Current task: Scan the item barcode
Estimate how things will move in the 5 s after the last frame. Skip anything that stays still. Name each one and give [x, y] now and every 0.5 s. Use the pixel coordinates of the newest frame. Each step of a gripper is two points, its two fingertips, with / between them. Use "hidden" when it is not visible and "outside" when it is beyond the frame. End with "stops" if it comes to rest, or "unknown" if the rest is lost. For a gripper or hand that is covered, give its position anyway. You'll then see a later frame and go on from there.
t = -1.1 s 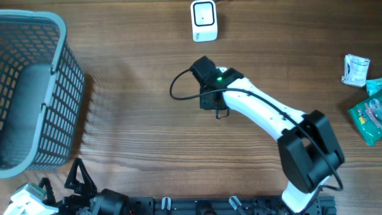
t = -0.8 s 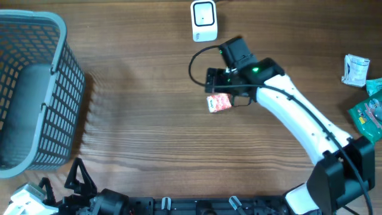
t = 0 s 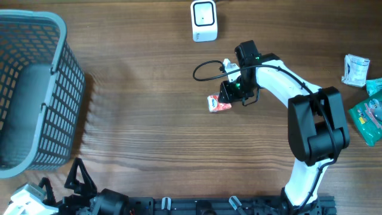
small red and white packet: [219, 103] [223, 108] [215, 103] [210, 11] [212, 7] hidden [328, 87] stops
robot's right gripper: [220, 101]/[227, 100] [229, 115]/[230, 116] [222, 106]/[223, 107] [222, 6]/[222, 7] [218, 7]/[219, 7] [324, 74]/[325, 75] [317, 21]/[345, 37] [311, 114]/[346, 127] [306, 116]/[344, 113] [278, 107]/[307, 107] [276, 108]/[305, 110]

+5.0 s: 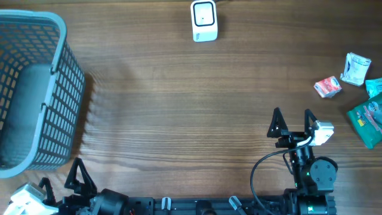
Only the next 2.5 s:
robot's left gripper: [48, 177]/[78, 160] [81, 117]/[112, 111] [101, 112]/[133, 111] [103, 113]/[135, 114] stops

